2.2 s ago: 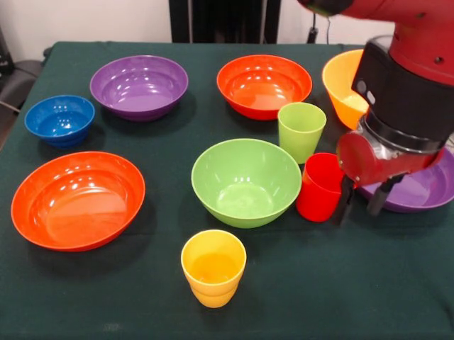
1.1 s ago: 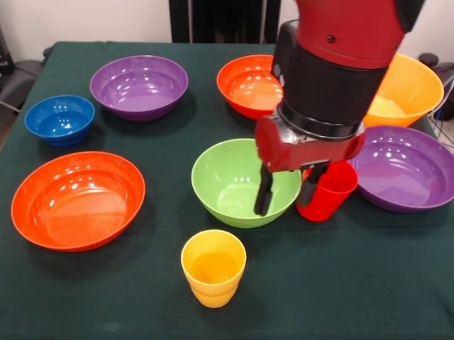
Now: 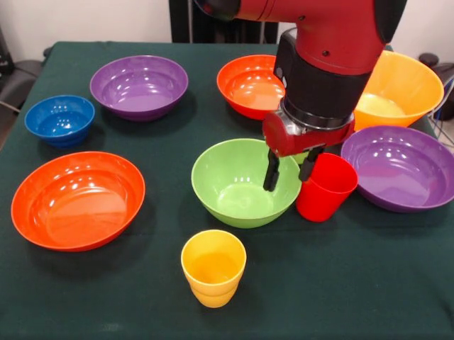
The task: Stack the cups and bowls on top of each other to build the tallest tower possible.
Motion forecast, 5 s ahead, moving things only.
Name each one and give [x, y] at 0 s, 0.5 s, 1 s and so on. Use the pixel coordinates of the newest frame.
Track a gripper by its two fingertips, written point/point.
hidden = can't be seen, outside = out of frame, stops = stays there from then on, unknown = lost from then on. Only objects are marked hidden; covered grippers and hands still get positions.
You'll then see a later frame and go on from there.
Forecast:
gripper: [304, 180]/[278, 188] [305, 167]/[281, 174] [307, 160]/[283, 167] [314, 164]/[291, 171] [323, 168]/[300, 177] [325, 169]/[302, 177] [328, 169]/[306, 178] [331, 170]/[309, 179] [334, 175]/[313, 184] [337, 179]/[316, 188] [336, 181]/[314, 189]

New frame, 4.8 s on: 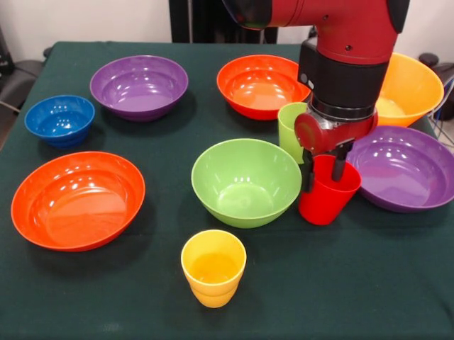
red cup: [329, 189] [328, 190] [337, 191] [337, 193] [340, 193] [359, 178] [408, 198] [442, 217] [418, 234] [416, 248] [425, 239]
gripper: [337, 180]/[315, 189] [335, 184]/[313, 192] [322, 197]/[322, 197] [322, 199]/[322, 199] [326, 197]/[326, 197] [342, 183]/[342, 183] [395, 200]/[395, 200] [446, 217]/[446, 217] [406, 240]/[406, 240] [392, 275]/[392, 275] [428, 250]/[428, 250]

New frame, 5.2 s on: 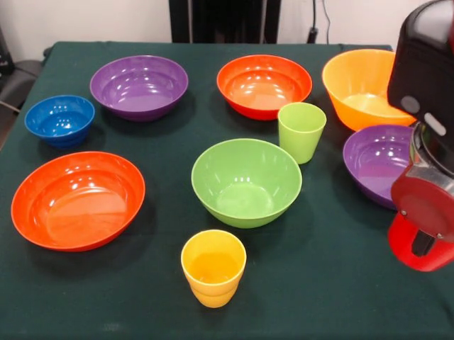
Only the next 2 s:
red cup: [430, 229] [421, 229] [400, 223] [394, 215] [390, 205]
gripper: [435, 241]/[435, 241] [425, 241]/[425, 241] [398, 238]/[398, 238] [400, 235]/[400, 235] [399, 230]/[399, 230]

